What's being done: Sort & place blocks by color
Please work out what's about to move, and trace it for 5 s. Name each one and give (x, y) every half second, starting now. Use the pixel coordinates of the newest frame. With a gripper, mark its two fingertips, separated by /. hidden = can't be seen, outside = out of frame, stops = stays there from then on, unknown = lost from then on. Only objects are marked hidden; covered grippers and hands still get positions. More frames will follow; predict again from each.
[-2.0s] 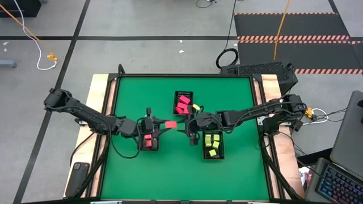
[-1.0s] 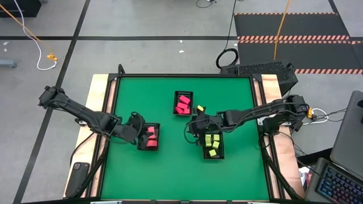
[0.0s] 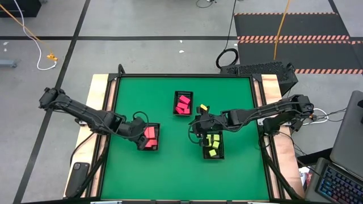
robot's left gripper: (143, 137)/(148, 142) (160, 125)/(162, 132) (167, 116)/(168, 125) (167, 114)/(167, 123) (159, 117)/(159, 119) (153, 117)/(153, 117) (153, 117)/(153, 118) (153, 120)/(152, 121) (153, 121)/(152, 124) (153, 120)/(152, 123) (151, 116)/(151, 118)
robot's right gripper: (189, 131)/(188, 124) (192, 124)/(193, 117) (205, 120)/(206, 114) (208, 117)/(209, 111) (217, 117)/(218, 111) (222, 116)/(223, 111) (222, 117)/(222, 112) (222, 117)/(222, 113) stops

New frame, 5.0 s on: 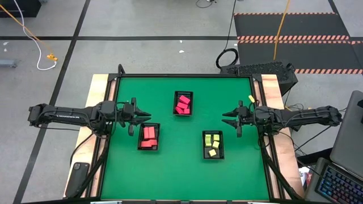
robot's left gripper: (151, 116)/(151, 118) (151, 111)/(151, 114) (151, 116)/(151, 119) (148, 118)/(148, 118) (143, 121)/(143, 121) (142, 124)/(142, 124) stops
robot's right gripper: (222, 120)/(222, 115) (221, 122)/(222, 117) (221, 121)/(222, 117) (221, 122)/(221, 118) (221, 122)/(221, 118) (221, 122)/(221, 118) (221, 122)/(221, 118) (223, 117)/(223, 116) (225, 119)/(225, 119) (226, 122)/(226, 122) (226, 123)/(226, 123)

